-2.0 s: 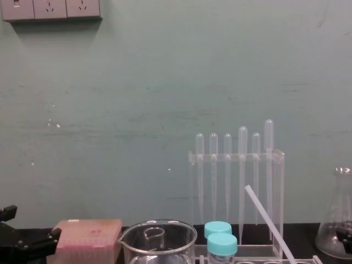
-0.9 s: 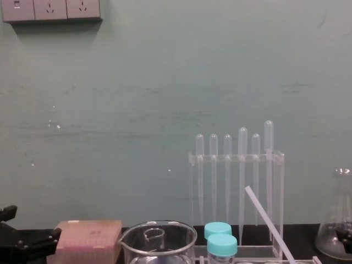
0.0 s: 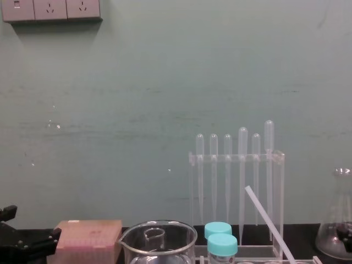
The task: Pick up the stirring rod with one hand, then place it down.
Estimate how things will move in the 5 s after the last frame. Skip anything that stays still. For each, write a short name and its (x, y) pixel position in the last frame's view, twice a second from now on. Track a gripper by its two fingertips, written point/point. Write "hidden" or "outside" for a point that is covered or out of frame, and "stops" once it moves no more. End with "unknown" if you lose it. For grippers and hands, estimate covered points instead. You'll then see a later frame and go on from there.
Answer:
white stirring rod: (288, 253) (288, 253) (288, 253) (288, 253) (288, 253) (288, 253) (288, 250) (290, 234) (293, 206) (303, 151) (311, 170)
right black gripper: (338, 232)/(351, 211) (319, 156)/(351, 135) (244, 166)/(286, 138) (240, 208)/(279, 189) (238, 223)/(276, 208) (243, 220)/(271, 209) (248, 214)/(267, 206) (256, 194)/(270, 189) (267, 163)/(277, 159) (288, 105)/(300, 102) (296, 123)/(309, 121)

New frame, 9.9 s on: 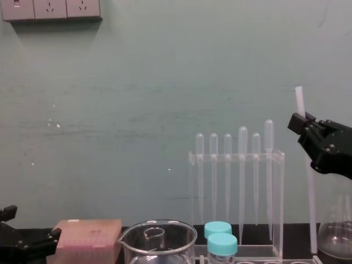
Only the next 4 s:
white stirring rod: (309, 170) (302, 197) (295, 225) (289, 247) (288, 250) (288, 252) stops
right black gripper: (293, 122)/(306, 118) (282, 151)/(295, 148) (272, 181)/(283, 177) (262, 206)/(274, 201) (256, 209)/(275, 199) (251, 212)/(275, 198) (254, 213)/(286, 195) (294, 201)/(327, 183) (318, 195)/(351, 176)

